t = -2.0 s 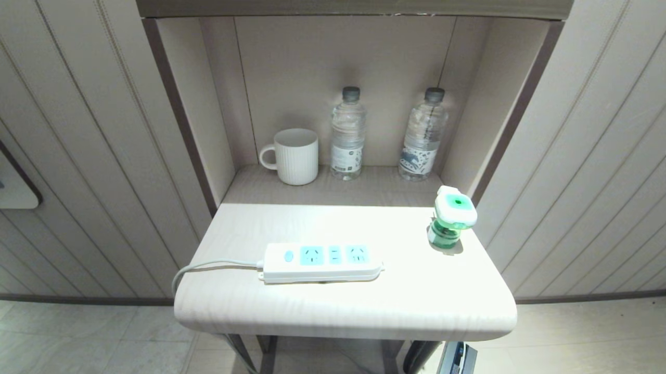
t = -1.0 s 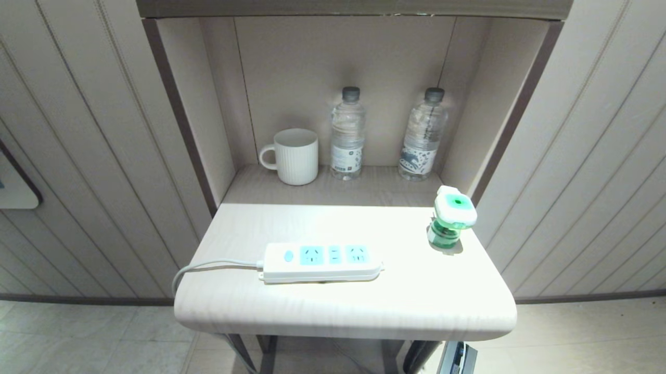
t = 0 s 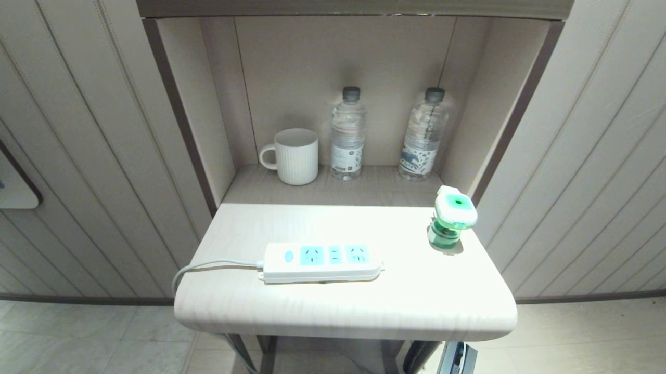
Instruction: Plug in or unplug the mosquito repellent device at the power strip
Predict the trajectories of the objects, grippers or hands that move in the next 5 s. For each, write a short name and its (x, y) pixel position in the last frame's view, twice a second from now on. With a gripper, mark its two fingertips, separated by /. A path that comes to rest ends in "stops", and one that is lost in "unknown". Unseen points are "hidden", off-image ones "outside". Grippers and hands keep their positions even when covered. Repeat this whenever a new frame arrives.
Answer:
robot's right gripper: outside (568, 273)/(570, 273) (505, 274)/(507, 273) (490, 273)/(515, 267) (476, 264)/(520, 250) (444, 246)/(503, 229) (420, 232)/(481, 218) (421, 220)/(482, 209) (410, 210)/(469, 201) (403, 205)/(461, 197) (399, 202)/(457, 194)

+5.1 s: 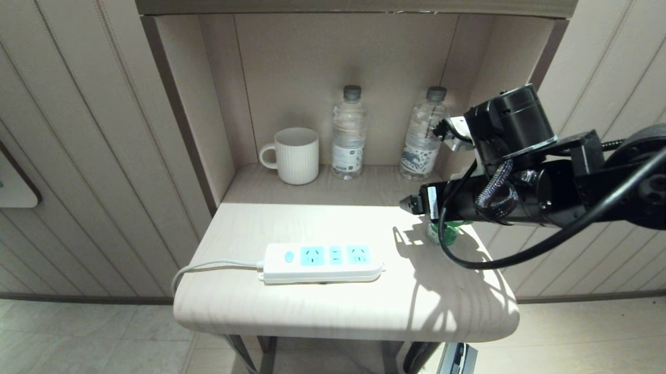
green and white mosquito repellent device: (448, 215) (448, 215) (445, 214) (447, 215) (448, 216) (448, 216) (448, 216) (447, 213) (445, 209) (458, 208) (498, 211)
robot's right gripper: (400, 204)/(457, 196) (397, 192)/(453, 188) (413, 200)/(469, 196) (414, 207)/(468, 202) (411, 213)/(464, 208) (408, 214)/(460, 209) (404, 209)/(456, 204) (408, 207)/(448, 203) (416, 206)/(444, 204) (420, 195)/(449, 191) (446, 181)/(479, 176)

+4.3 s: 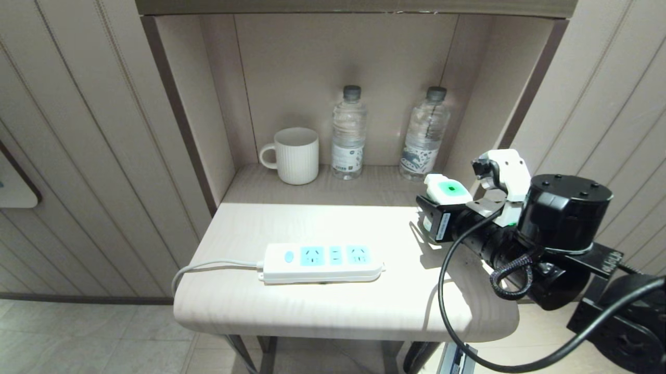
green and white mosquito repellent device: (444, 207) (484, 210) (525, 213) (561, 221) (582, 251) (587, 276) (580, 285) (575, 286) (574, 287) (569, 290) (564, 293)
white power strip: (322, 263) (322, 263) (322, 263) (322, 263) (322, 263) (322, 263) (322, 263) (322, 267) (322, 280) (322, 299) (322, 319)
robot's right gripper: (417, 197)/(445, 194) (437, 184)/(468, 179) (473, 198)/(507, 189) (514, 223)/(550, 210) (525, 259)/(561, 244) (556, 304)/(585, 280) (534, 307)/(560, 280) (532, 308)/(559, 282) (532, 309)/(558, 283) (526, 315)/(551, 288) (522, 316)/(547, 289)

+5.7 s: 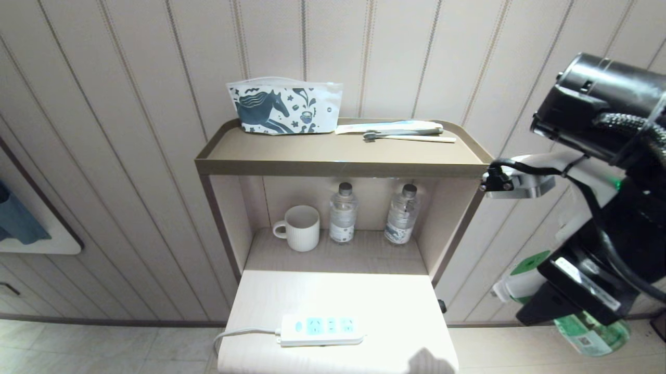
green and white mosquito repellent device: (563, 301) (551, 314) (531, 308) (521, 295) (515, 284) (517, 282) (515, 282) (511, 280) (507, 280) (504, 281) (500, 282)
robot's left gripper: outside outside (42, 373)/(43, 373) outside outside outside (263, 367)/(264, 367) (274, 364)/(275, 364) (286, 356)/(287, 356) (283, 350)/(284, 350) (284, 342)/(285, 343)
robot's right gripper: (524, 325)/(549, 297) (514, 338)/(539, 312) (497, 329)/(523, 305) (478, 307)/(504, 288) (480, 296)/(506, 279) (481, 294)/(507, 278) (480, 294)/(506, 277) (476, 291)/(502, 276) (472, 291)/(498, 275) stops

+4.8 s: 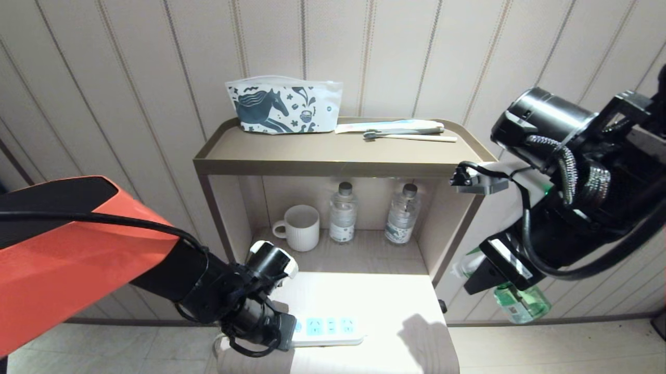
green and white mosquito repellent device: (503, 282) (497, 282) (492, 282) (492, 282) (492, 282) (492, 282) (490, 283) stops
robot's right gripper: (469, 292)/(495, 277) (464, 291)/(490, 276) (460, 292)/(485, 277) (460, 292)/(485, 277) (460, 292)/(486, 278) (459, 292)/(485, 278) stops

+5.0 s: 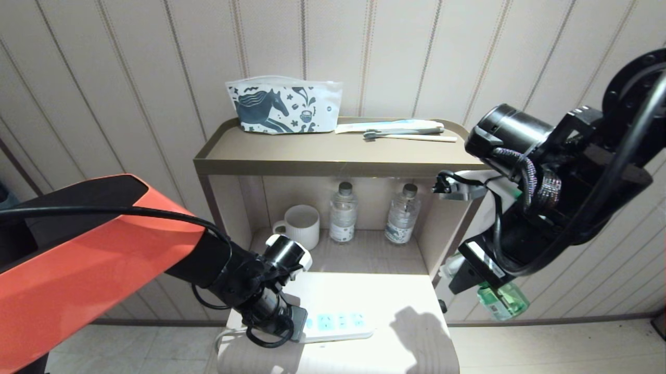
white power strip: (332, 326) (335, 326) (337, 325) (339, 325) (339, 325) (339, 325) (340, 325) (346, 322) (353, 318) stops
robot's left gripper: (293, 335)/(294, 335) (299, 337)/(300, 337) (311, 338)/(312, 338) (308, 337)/(309, 338) (295, 335)/(296, 335) (292, 337)/(293, 338) (296, 335)/(297, 336) (309, 336)/(310, 337) (322, 336)/(323, 337) (331, 339)/(332, 339) (336, 310)/(337, 311)

